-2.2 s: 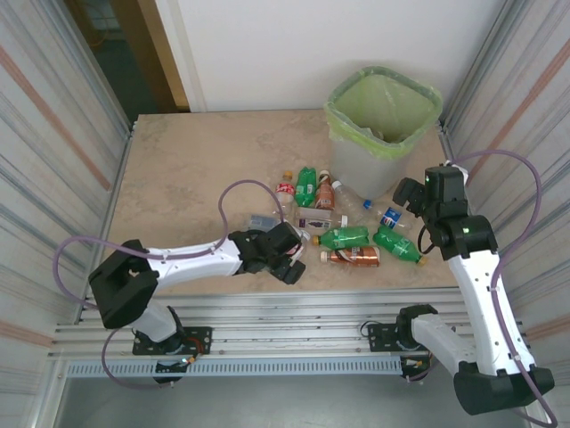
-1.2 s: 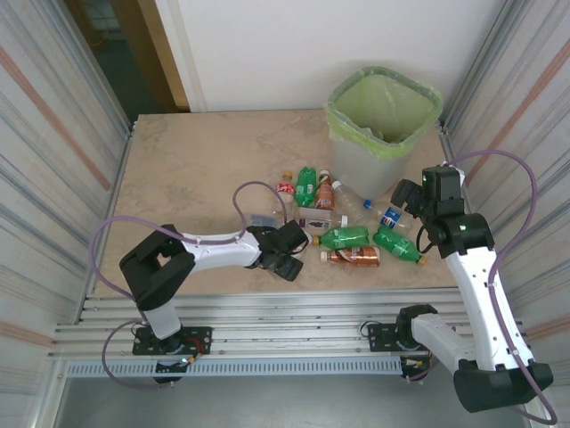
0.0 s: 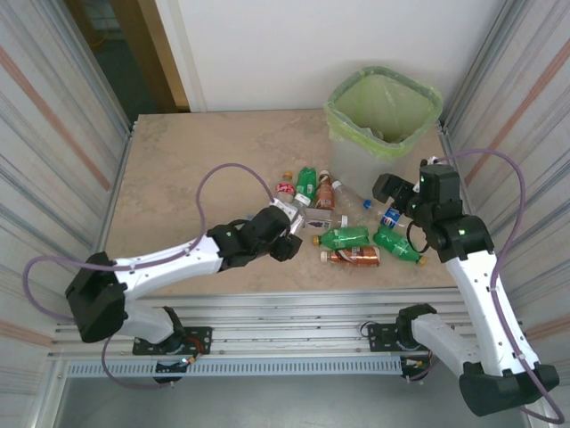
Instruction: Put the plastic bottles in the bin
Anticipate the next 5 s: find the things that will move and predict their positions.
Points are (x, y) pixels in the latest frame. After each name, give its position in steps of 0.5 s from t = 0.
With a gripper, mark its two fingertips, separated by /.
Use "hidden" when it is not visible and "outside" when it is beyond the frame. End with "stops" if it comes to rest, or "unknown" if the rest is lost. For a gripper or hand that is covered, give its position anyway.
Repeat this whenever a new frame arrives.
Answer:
clear bottle with white cap and red-white label: (289, 220) (278, 196) (275, 190) (272, 189) (274, 185) (301, 157) (351, 111) (378, 98) (379, 109) (377, 130) (377, 138)
robot's left gripper: (277, 229)/(295, 240) (267, 206)/(286, 215) (263, 198)/(283, 207) (263, 197)/(282, 207) (257, 191)/(287, 205) (248, 193)/(279, 208) (239, 196)/(270, 209) (230, 198)/(261, 208) (224, 201)/(254, 208) stops
robot's right gripper: (383, 183)/(413, 197) (324, 179)/(353, 182) (277, 183)/(301, 181) (261, 187)/(275, 186) (262, 185)/(271, 184) (290, 153)/(300, 153) (353, 97)/(364, 100) (379, 86)/(389, 92) (374, 100)/(384, 106) (366, 107)/(383, 117) (374, 97)/(396, 109)

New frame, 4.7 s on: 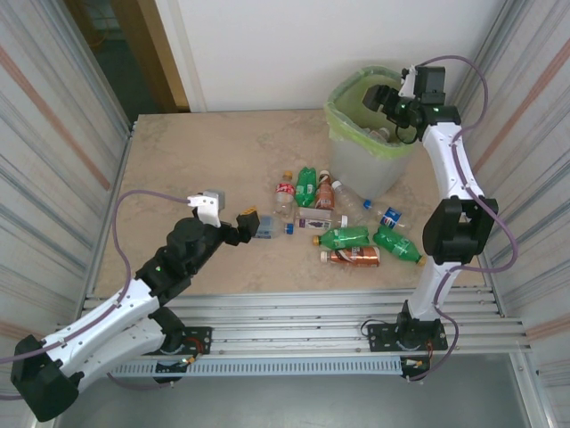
clear water bottle with blue cap: (266, 226) (266, 226) (266, 226) (266, 226) (267, 226) (268, 226) (269, 227) (268, 228) (269, 233) (274, 232) (279, 212)
robot's left gripper: (224, 202)/(254, 209) (226, 204)/(256, 209) (224, 204)/(254, 208) (236, 200)/(264, 210) (247, 203)/(268, 224) (254, 206)/(271, 230) (255, 212)/(270, 236) (254, 219)/(269, 242) (257, 236)/(266, 251) (263, 237)/(269, 249) (271, 215)/(280, 227)
robot's right gripper: (367, 99)/(387, 109) (385, 90)/(412, 102) (403, 145)/(437, 158) (410, 173)/(444, 187) (411, 173)/(445, 188) (411, 174)/(445, 189) (412, 174)/(446, 190) (412, 176)/(446, 192) (412, 175)/(446, 191) (413, 175)/(447, 191) (400, 168)/(432, 180)

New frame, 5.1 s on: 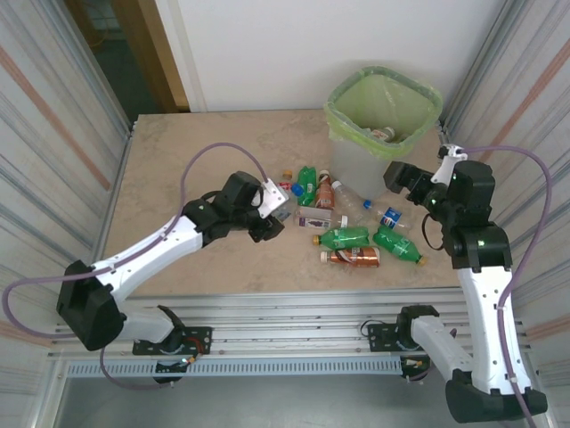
clear water bottle with blue cap: (281, 208) (277, 194) (274, 187) (277, 180) (283, 170) (299, 154) (354, 112) (385, 92) (377, 104) (370, 116) (366, 123)
robot's left gripper: (271, 212)/(280, 224) (268, 195)/(278, 205) (276, 195)/(285, 205) (274, 194)/(283, 203) (267, 185)/(287, 206) (257, 188)/(279, 209) (252, 190)/(276, 209) (247, 192)/(271, 210) (240, 194)/(266, 209) (231, 197)/(258, 207) (223, 201)/(252, 207)
robot's right gripper: (393, 166)/(424, 176) (325, 180)/(352, 173) (266, 194)/(288, 179) (261, 188)/(275, 180) (267, 180)/(281, 174) (290, 148)/(304, 145) (370, 90)/(386, 93) (381, 93)/(395, 97) (371, 102)/(385, 106) (365, 103)/(388, 109) (369, 96)/(398, 104)

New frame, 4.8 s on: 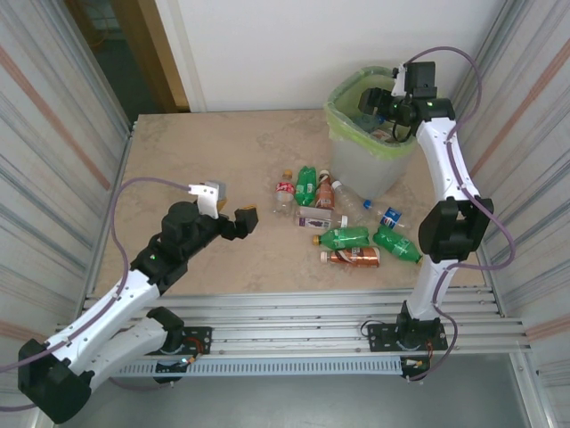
clear cola bottle with orange cap and red label: (284, 194) (284, 194) (284, 194) (284, 194) (284, 194) (284, 194) (283, 194) (279, 193) (272, 193) (270, 186) (274, 181)
robot's left gripper: (227, 199)/(255, 207) (221, 196)/(250, 199) (222, 193)/(250, 195) (236, 192)/(263, 193) (242, 193)/(268, 193) (269, 189)/(293, 190) (268, 190)/(292, 191) (265, 199)/(285, 201) (263, 204)/(279, 205) (263, 194)/(278, 199) (271, 187)/(283, 197)
robot's right gripper: (365, 102)/(390, 109) (382, 85)/(415, 94) (397, 135)/(433, 145) (402, 169)/(435, 183) (386, 183)/(420, 195) (392, 191)/(426, 203) (385, 192)/(420, 203) (374, 194)/(409, 203) (360, 198)/(396, 204) (307, 181)/(338, 182) (263, 174)/(288, 172)

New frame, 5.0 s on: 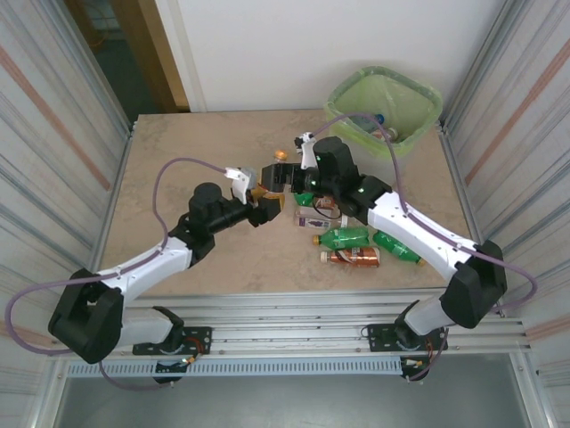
clear cola bottle with orange cap and red label: (274, 181) (273, 179) (284, 167) (337, 127) (381, 91) (375, 98) (369, 112) (375, 129) stops
robot's left gripper: (271, 187)/(283, 197) (270, 186)/(283, 196) (263, 178)/(281, 202) (245, 190)/(267, 212) (236, 196)/(259, 213) (233, 197)/(257, 213) (233, 201)/(257, 214) (237, 197)/(263, 207) (256, 178)/(284, 184) (279, 176)/(305, 181) (286, 181)/(311, 186)
robot's right gripper: (263, 174)/(288, 172) (260, 178)/(273, 178) (272, 166)/(288, 164) (323, 117)/(343, 115) (375, 84)/(395, 88) (368, 91)/(385, 95) (357, 103)/(379, 110) (363, 97)/(389, 104) (393, 116)/(428, 126) (410, 171)/(445, 185) (413, 180)/(447, 196)

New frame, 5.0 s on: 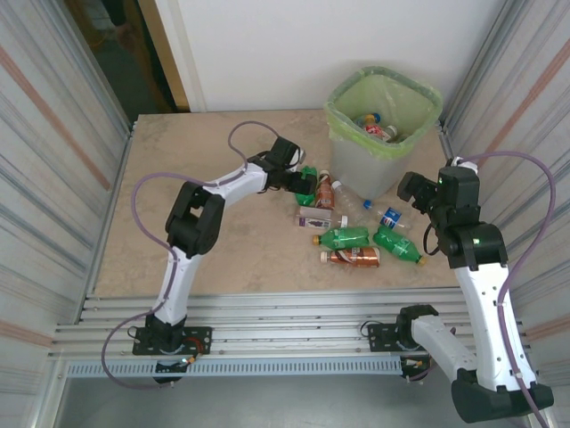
green bottle with yellow cap: (305, 188) (302, 188) (298, 188) (295, 187) (280, 188) (271, 188) (271, 188) (274, 190) (276, 191) (311, 161) (356, 125)
robot's left gripper: (286, 181)/(311, 186) (290, 180)/(313, 186) (290, 181)/(310, 186) (289, 184)/(304, 188) (272, 190)/(288, 193) (270, 184)/(285, 191) (275, 178)/(286, 191) (284, 183)/(292, 199) (284, 183)/(293, 199) (273, 169)/(290, 197) (266, 170)/(286, 196)
robot's right gripper: (412, 180)/(447, 196) (412, 181)/(446, 197) (409, 183)/(444, 198) (408, 182)/(443, 198) (395, 180)/(429, 193) (346, 176)/(377, 179) (298, 178)/(322, 176) (271, 181)/(289, 176) (272, 181)/(284, 178) (289, 165)/(302, 161) (370, 105)/(386, 107)

